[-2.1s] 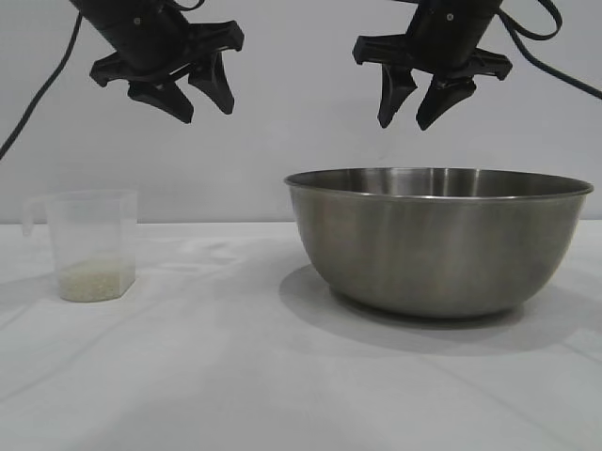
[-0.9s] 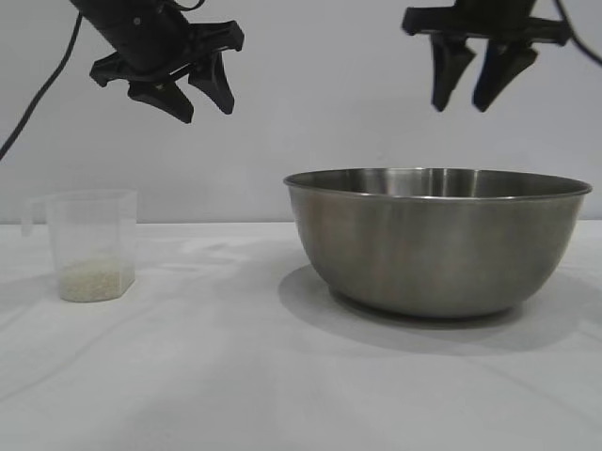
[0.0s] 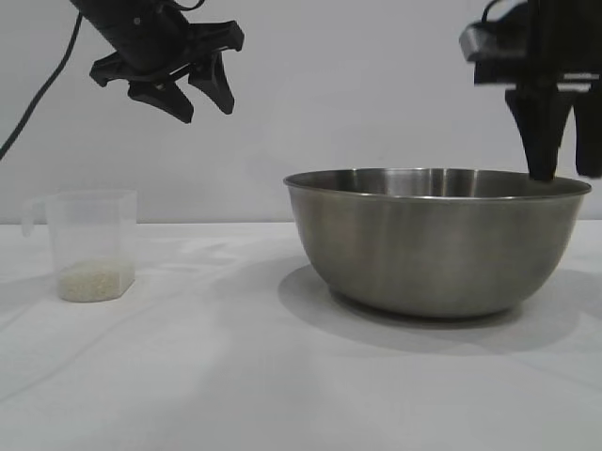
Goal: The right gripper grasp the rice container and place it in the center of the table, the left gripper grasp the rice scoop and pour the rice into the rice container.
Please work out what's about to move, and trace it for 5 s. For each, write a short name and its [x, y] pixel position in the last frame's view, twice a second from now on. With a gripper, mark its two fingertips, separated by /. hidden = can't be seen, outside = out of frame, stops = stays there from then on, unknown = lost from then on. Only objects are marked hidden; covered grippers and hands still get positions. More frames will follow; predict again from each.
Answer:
stainless steel bowl: [438, 241] [444, 243] [383, 245] [367, 246] stops
left gripper: [188, 121]/[229, 113] [188, 121]/[229, 113] [188, 121]/[229, 113] [188, 121]/[229, 113] [188, 121]/[229, 113] [188, 121]/[229, 114] [188, 120]/[229, 114] [190, 120]/[230, 114] [188, 54]/[229, 46] [180, 42]/[220, 35] [162, 37]/[204, 31]
right gripper: [542, 181]/[591, 178] [551, 214]/[564, 213] [493, 218]/[504, 217] outside outside outside outside outside outside outside outside

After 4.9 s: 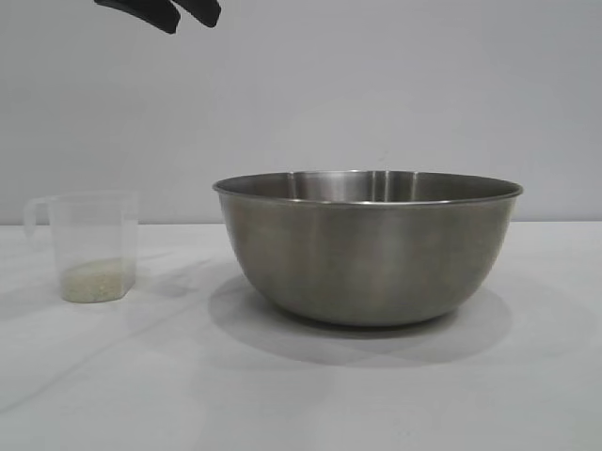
clear plastic measuring cup: [89, 245] [89, 245] [89, 245] [89, 245] [89, 245] [89, 245] [89, 245] [93, 245] [96, 244] [157, 210] [235, 164]
left gripper: [173, 33]/[214, 26] [128, 51]/[174, 47] [86, 75]/[122, 67] [45, 104]/[61, 87] [27, 148]/[33, 126] [26, 205]/[32, 181] [25, 262]/[30, 235] [54, 244]/[54, 227] [83, 225]/[79, 218] [162, 178]/[160, 171] [257, 122]/[260, 113]

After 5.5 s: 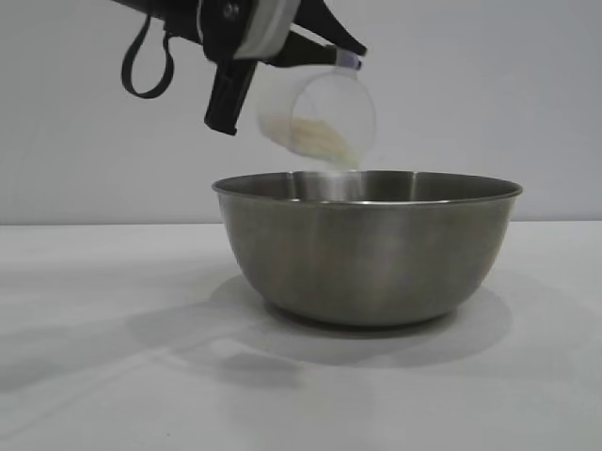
clear plastic measuring cup: [317, 116] [326, 122] [333, 111] [271, 41] [124, 118] [105, 206] [120, 248] stops
left gripper: [356, 64]/[364, 52] [375, 89]/[386, 77] [383, 70]/[392, 59] [284, 20]/[293, 9] [117, 87]/[124, 76] [76, 192]/[72, 177] [66, 256]/[45, 231] outside outside outside outside

